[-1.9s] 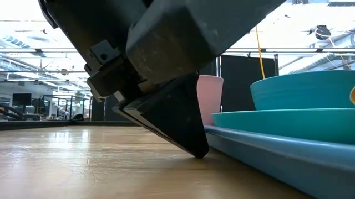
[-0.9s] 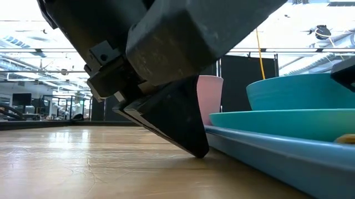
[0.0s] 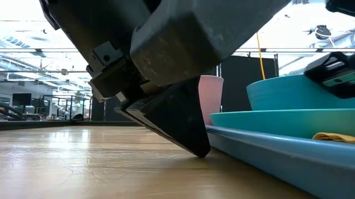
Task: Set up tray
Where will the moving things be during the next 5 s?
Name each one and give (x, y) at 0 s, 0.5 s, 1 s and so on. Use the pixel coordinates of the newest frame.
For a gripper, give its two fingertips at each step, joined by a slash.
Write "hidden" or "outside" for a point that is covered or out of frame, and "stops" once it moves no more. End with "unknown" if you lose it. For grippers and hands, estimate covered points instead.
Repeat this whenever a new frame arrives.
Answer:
blue tray: (297, 151) (299, 150) (299, 150) (299, 150) (300, 149) (301, 148) (302, 148) stops
robot's left gripper: (211, 151)/(212, 151) (212, 148)/(213, 149) (212, 147)/(214, 147) (214, 146)/(215, 147) (216, 145)/(217, 145) (216, 144)/(219, 144) (218, 141)/(219, 142) (224, 139)/(224, 139) stops
robot's right gripper: outside outside outside outside outside outside (319, 46)/(319, 46) (310, 72)/(310, 72) (315, 69)/(315, 69) (319, 59)/(319, 59) (325, 64)/(325, 64)

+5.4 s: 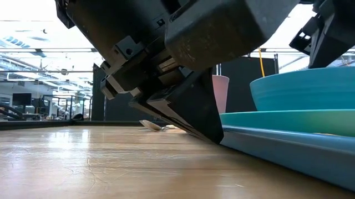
robot's left gripper: (222, 137)/(226, 137) (222, 136)/(226, 137) (198, 84)/(199, 84) (147, 31)/(147, 31) (132, 46)/(132, 46) (134, 73)/(134, 73) (141, 86)/(141, 85) (151, 100)/(153, 96) (168, 108)/(169, 106) (174, 122)/(176, 122) (173, 124)/(175, 124)
robot's right gripper: (325, 55)/(325, 55) (309, 46)/(309, 46) outside (289, 15)/(289, 15) (265, 30)/(265, 30) (261, 25)/(261, 25) (251, 7)/(251, 7) (250, 14)/(250, 14) (249, 29)/(249, 29) stops

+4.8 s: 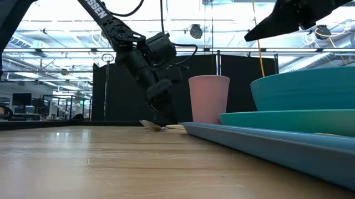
fork with orange handle: (168, 128) (168, 128) (168, 128) (168, 127) (165, 119) (160, 98) (158, 67) (161, 25) (162, 18) (177, 29) hidden
robot's left gripper: (174, 123)/(176, 123) (173, 128)/(175, 129) (173, 132)/(174, 132) (173, 132)/(173, 132) (165, 125)/(165, 125) (160, 100)/(160, 100) (157, 68)/(157, 68) (165, 28)/(165, 27) (164, 18)/(164, 18) (181, 34)/(181, 33) (230, 16)/(231, 14)
robot's right gripper: (249, 30)/(249, 30) (248, 30)/(248, 30) (249, 31)/(249, 31) (249, 32)/(249, 32) (249, 31)/(249, 31) (248, 31)/(248, 31) (252, 18)/(252, 18) outside outside (338, 2)/(338, 2) (339, 19)/(339, 19)

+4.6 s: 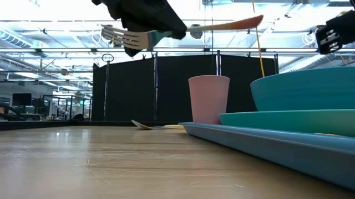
fork with orange handle: (180, 31) hidden hidden (322, 10) (352, 47) hidden hidden hidden hidden hidden hidden
robot's left gripper: (185, 34)/(185, 33) (249, 17)/(250, 15) outside outside outside outside outside outside outside outside outside
robot's right gripper: (339, 10)/(339, 10) (336, 21)/(336, 21) (336, 24)/(336, 24) (336, 25)/(336, 25) (337, 33)/(337, 33) stops

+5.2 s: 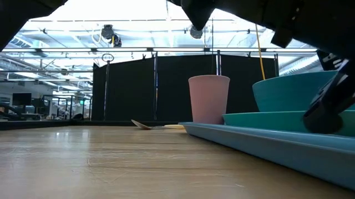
blue tray: (304, 147) (304, 147) (304, 147) (304, 147) (304, 147) (304, 147) (304, 147) (304, 147) (297, 149) (290, 151) (278, 154)
teal plate: (305, 124) (305, 124) (305, 124) (305, 124) (305, 124) (305, 124) (305, 124) (305, 124) (301, 124) (297, 124) (291, 125)
blue bowl: (313, 95) (313, 95) (313, 95) (313, 95) (313, 95) (313, 95) (313, 95) (313, 95) (309, 94) (304, 94) (296, 93)
pink cup: (209, 101) (209, 101) (209, 101) (209, 101) (209, 101) (209, 101) (209, 101) (209, 101) (204, 102) (199, 102) (192, 103)
yellow napkin: (334, 137) (334, 137) (334, 137) (334, 137) (334, 137) (334, 137) (334, 137) (334, 137) (329, 138) (323, 141) (311, 149)
robot's right gripper: (337, 33)/(337, 33) (326, 6)/(326, 6) (329, 40)/(329, 40) (351, 66)/(351, 66) outside outside outside outside outside outside outside

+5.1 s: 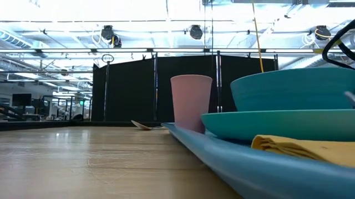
blue tray: (276, 155) (242, 157) (204, 158) (192, 158) (186, 158) (180, 158) stops
teal plate: (290, 125) (280, 125) (262, 124) (247, 124) (233, 124) (210, 123) (200, 123) stops
blue bowl: (295, 93) (275, 94) (250, 93) (235, 93) (223, 93) (203, 93) (193, 93) stops
pink cup: (191, 103) (181, 104) (167, 104) (159, 104) (151, 104) (138, 104) (132, 104) stops
yellow napkin: (308, 150) (291, 158) (250, 163) (205, 161) (187, 158) (179, 153) (176, 151) stops
fork with orange handle: (351, 98) (307, 127) (247, 157) (215, 168) (195, 163) (159, 154) (133, 153) stops
robot's right gripper: outside outside outside outside outside outside (346, 91)/(346, 91) outside outside (316, 8)/(316, 8) (316, 17)/(316, 17)

